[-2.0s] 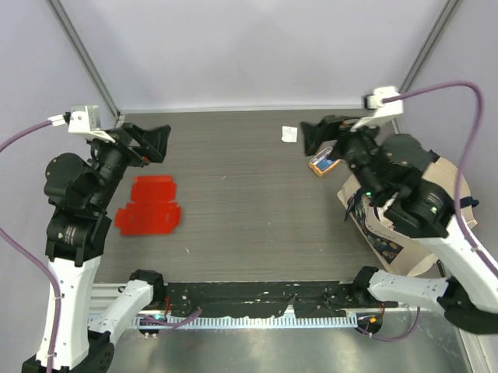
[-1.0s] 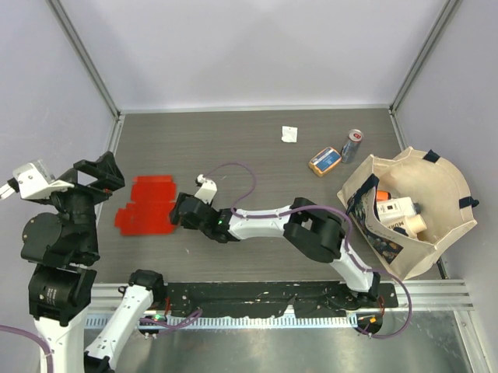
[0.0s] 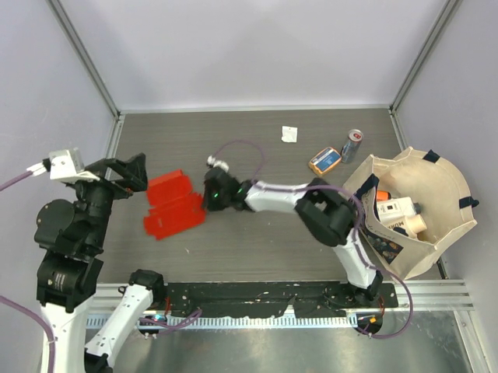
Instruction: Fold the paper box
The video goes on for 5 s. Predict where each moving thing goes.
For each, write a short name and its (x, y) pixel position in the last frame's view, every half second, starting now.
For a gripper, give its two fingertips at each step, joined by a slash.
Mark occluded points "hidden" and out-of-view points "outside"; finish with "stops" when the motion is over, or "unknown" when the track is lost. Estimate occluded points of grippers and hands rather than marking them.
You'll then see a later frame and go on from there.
red paper box: (174, 205) (225, 221) (226, 230) (224, 234) (225, 231) (232, 220) (236, 215) (238, 214) (248, 222) (252, 229) (250, 231)
robot's left gripper: (111, 157)/(145, 151) (198, 152)/(218, 153) (236, 181)/(242, 185) (246, 198)/(249, 204) (247, 202)/(247, 202) (241, 184)/(241, 184) (234, 176)/(234, 176) (223, 168)/(234, 179) (238, 156)/(248, 166) (252, 179)/(255, 184) (254, 184)/(255, 189)
robot's right gripper: (204, 206)/(205, 206) (252, 201)/(252, 201) (257, 207)/(257, 207) (256, 209)/(256, 209) (255, 204)/(257, 200) (266, 200)/(272, 192) (263, 189)/(264, 186) (260, 185)/(260, 185) (263, 194)/(263, 194) (262, 200)/(262, 200) (259, 199)/(259, 199)

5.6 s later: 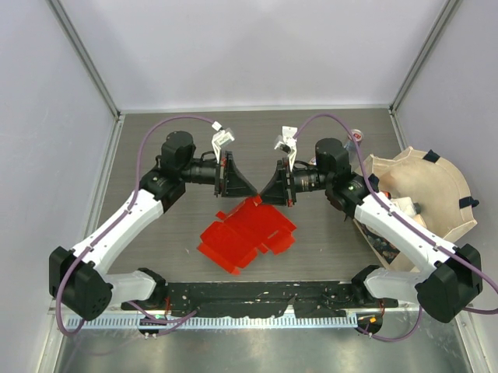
red paper box: (247, 235) (247, 231) (250, 223) (248, 223) (247, 220) (248, 217) (249, 221) (248, 220) (250, 219) (249, 219) (248, 224)
robot's left gripper: (257, 194)/(257, 194) (241, 177)/(246, 184) (219, 195)/(222, 196) (226, 200)/(227, 205) (222, 191)/(224, 195) (218, 184)/(221, 187) (219, 187)/(221, 189) (227, 197)/(228, 201) (232, 202)/(232, 202) (216, 185)/(227, 199) (237, 188)/(238, 190)
robot's right gripper: (255, 200)/(255, 199) (255, 199)/(256, 198) (264, 192)/(264, 192) (261, 189)/(261, 189) (262, 191)/(262, 191) (263, 190)/(263, 190) (263, 189)/(263, 189) (262, 188)/(262, 187) (261, 186)/(261, 185) (259, 188)/(259, 188) (257, 192)/(257, 191)

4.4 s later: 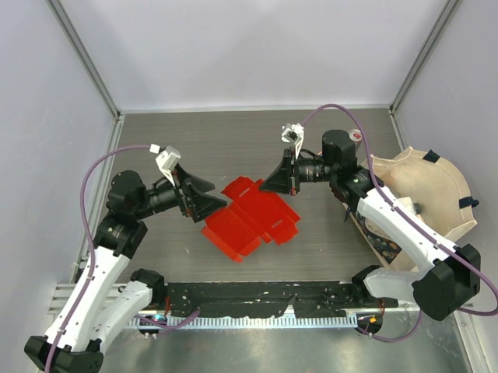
red paper box: (249, 218) (248, 223) (247, 228) (249, 228) (253, 229) (256, 232) (254, 235) (256, 232) (256, 223) (253, 223) (258, 218)
robot's left gripper: (215, 186)/(227, 200) (234, 188)/(239, 192) (232, 190)/(233, 190) (228, 188)/(230, 189) (218, 186)/(226, 185) (228, 197)/(235, 197) (235, 200)/(242, 201) (239, 201)/(240, 201) (232, 197)/(232, 197) stops
robot's right gripper: (259, 187)/(259, 187) (257, 192)/(257, 192) (256, 193)/(257, 192) (258, 194)/(259, 194) (258, 196)/(258, 196) (256, 203)/(256, 203) (253, 205)/(253, 205) (252, 204)/(255, 200) (267, 179)/(286, 178) (257, 194)/(264, 207) (254, 181)/(259, 197)

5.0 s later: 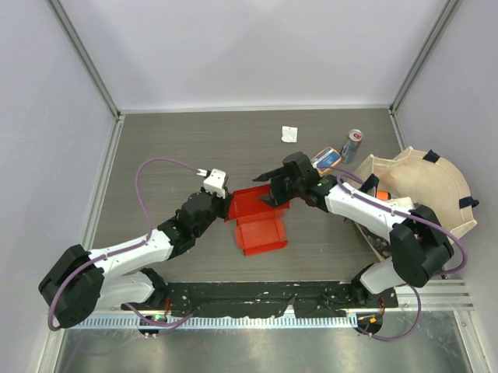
red paper box: (258, 218) (259, 219) (260, 219) (260, 220) (264, 226) (259, 213) (256, 205) (258, 207) (258, 205) (262, 205) (264, 206)
robot's left gripper: (232, 194)/(233, 194) (234, 195)/(235, 195) (234, 195)/(235, 195) (227, 193)/(237, 197) (209, 201)/(221, 200) (210, 211)/(224, 210) (210, 209)/(222, 208) (209, 211)/(218, 211) (221, 213)/(227, 213) (233, 208)/(240, 209) (233, 206)/(243, 208)
robot's right gripper: (254, 181)/(259, 197) (252, 180)/(256, 193) (252, 185)/(254, 193) (252, 189)/(252, 190) (258, 199)/(258, 200) (250, 187)/(251, 187) (248, 191)/(248, 191) (250, 192)/(251, 192) stops

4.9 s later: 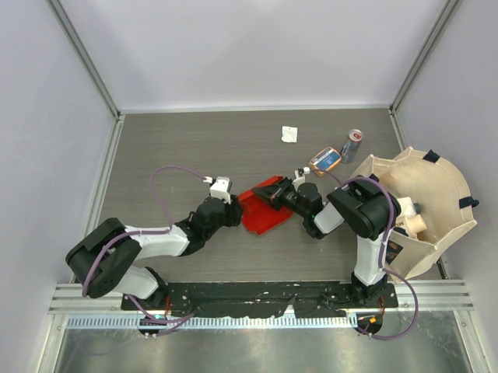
red paper box: (264, 205) (263, 211) (259, 213) (256, 217) (254, 219) (255, 219) (254, 219) (245, 215) (240, 217) stops
robot's left gripper: (233, 207)/(243, 209) (236, 207)/(243, 208) (235, 199)/(236, 199) (228, 204)/(235, 203) (210, 211)/(224, 210) (222, 209)/(237, 210) (232, 203)/(234, 203) (223, 200)/(223, 200) (218, 200)/(218, 200) stops
robot's right gripper: (253, 191)/(253, 191) (253, 196)/(253, 196) (253, 197)/(253, 198) (251, 200)/(251, 200) (251, 200)/(251, 201) (252, 200)/(252, 201) (251, 200)/(252, 201) (268, 200)/(283, 204) (254, 195)/(265, 195) (253, 198)/(264, 198) (249, 200)/(259, 202)

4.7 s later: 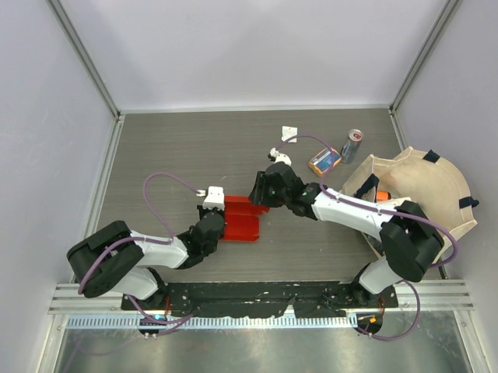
robot's right gripper: (250, 199)/(261, 199) (251, 199)/(260, 202) (250, 196)/(254, 199) (252, 197)/(252, 197) (261, 203)/(265, 204) (269, 212)/(269, 212) (265, 209)/(265, 209) (257, 210)/(257, 210) (255, 211)/(255, 211) (268, 204)/(273, 203) (267, 207)/(274, 203)

